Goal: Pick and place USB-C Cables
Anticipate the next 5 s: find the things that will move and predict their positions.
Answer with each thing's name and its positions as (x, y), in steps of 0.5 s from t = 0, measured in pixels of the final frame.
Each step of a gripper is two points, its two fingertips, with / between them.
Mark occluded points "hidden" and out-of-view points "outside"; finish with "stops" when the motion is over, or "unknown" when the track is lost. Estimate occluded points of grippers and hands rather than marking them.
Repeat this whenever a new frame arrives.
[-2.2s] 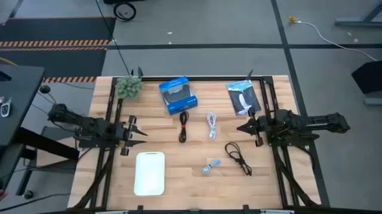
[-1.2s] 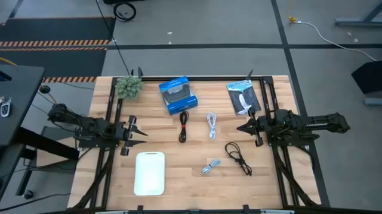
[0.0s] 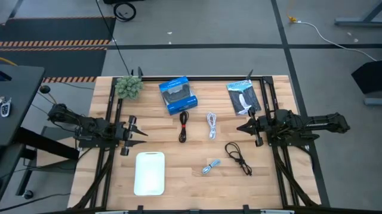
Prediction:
white coiled cable: (212, 125) (212, 125) (212, 125) (212, 125) (212, 125) (212, 125) (212, 125) (212, 125) (212, 125) (210, 128) (197, 139)
right gripper: (236, 128)/(236, 129) (236, 128)/(236, 129) (244, 117)/(244, 119) (252, 107)/(252, 108) (242, 105)/(242, 107) (222, 111)/(222, 112) (214, 121)/(216, 123) (211, 124)/(215, 130) (211, 126)/(215, 132) (210, 131)/(212, 133) (196, 141)/(197, 144)

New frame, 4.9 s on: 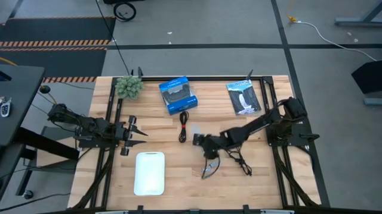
white coiled cable: (201, 136) (183, 155) (177, 164) (172, 171) (165, 172) (159, 173) (156, 175) (153, 177) (150, 179) stops
right gripper: (201, 138)/(202, 140) (179, 155)/(180, 156) (171, 163)/(173, 166) (164, 169)/(167, 174) (158, 169)/(163, 176) (153, 168)/(158, 177) (150, 169)/(156, 178) (149, 167)/(156, 177) (149, 165)/(155, 175) (151, 156)/(157, 167) (172, 137)/(181, 149)

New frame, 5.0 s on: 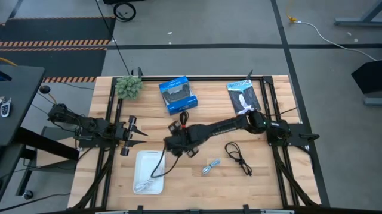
white coiled cable: (149, 180) (149, 180) (149, 180) (149, 180) (149, 180) (149, 181) (150, 179) (152, 176) (156, 170) stops
black cable with red tie: (183, 127) (183, 127) (183, 127) hidden (169, 153) (154, 174) (155, 172) (159, 165) stops
white plastic tray: (149, 172) (149, 172) (149, 172) (149, 172) (148, 172) (148, 173) (149, 172) (151, 169) (155, 163) stops
right gripper: (172, 137)/(181, 149) (178, 126)/(188, 136) (180, 126)/(187, 133) (181, 133)/(184, 136) (167, 152)/(169, 154) (152, 171)/(155, 174) (152, 170)/(155, 173) (156, 165)/(159, 168) (156, 160)/(159, 166) (155, 153)/(159, 165) (175, 157)/(179, 169)

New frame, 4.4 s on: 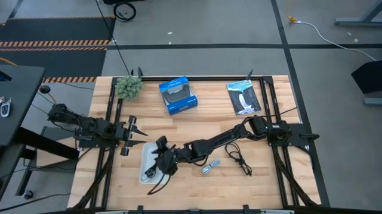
small grey-blue cable: (211, 166) hidden hidden hidden hidden hidden (153, 173) (160, 170) (165, 171) stops
right gripper: (151, 153)/(155, 165) (171, 156)/(175, 168) (191, 159)/(195, 172) (204, 163)/(208, 175) (208, 167)/(209, 170) (199, 168)/(201, 171) (164, 169)/(166, 172) (156, 167)/(159, 172) (164, 163)/(169, 170) (198, 152)/(199, 162) (225, 152)/(230, 162)

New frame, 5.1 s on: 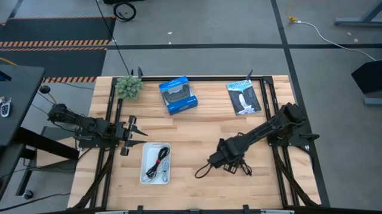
loosely bundled black cable: (238, 158) (239, 159) (239, 160) (220, 158) (180, 160) (156, 161) (153, 162) stops
right gripper: (230, 152)/(236, 162) (233, 155)/(237, 161) (236, 158)/(238, 161) (218, 155)/(220, 157) (181, 154)/(182, 156) (153, 155)/(153, 158) (151, 155)/(153, 158) (151, 153)/(153, 158) (144, 148)/(145, 155) (141, 155)/(142, 160) (133, 159)/(134, 163)

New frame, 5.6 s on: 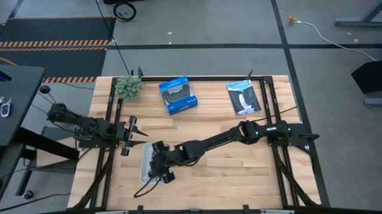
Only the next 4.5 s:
loosely bundled black cable: (155, 162) (159, 162) (163, 162) (164, 162) (165, 161) (167, 160) (163, 160) (156, 159) stops
right gripper: (151, 158)/(156, 167) (155, 158)/(161, 166) (158, 158)/(161, 163) (160, 158)/(163, 162) (162, 158)/(165, 162) (163, 158)/(165, 161) (160, 157)/(162, 161) (155, 155)/(156, 159) stops

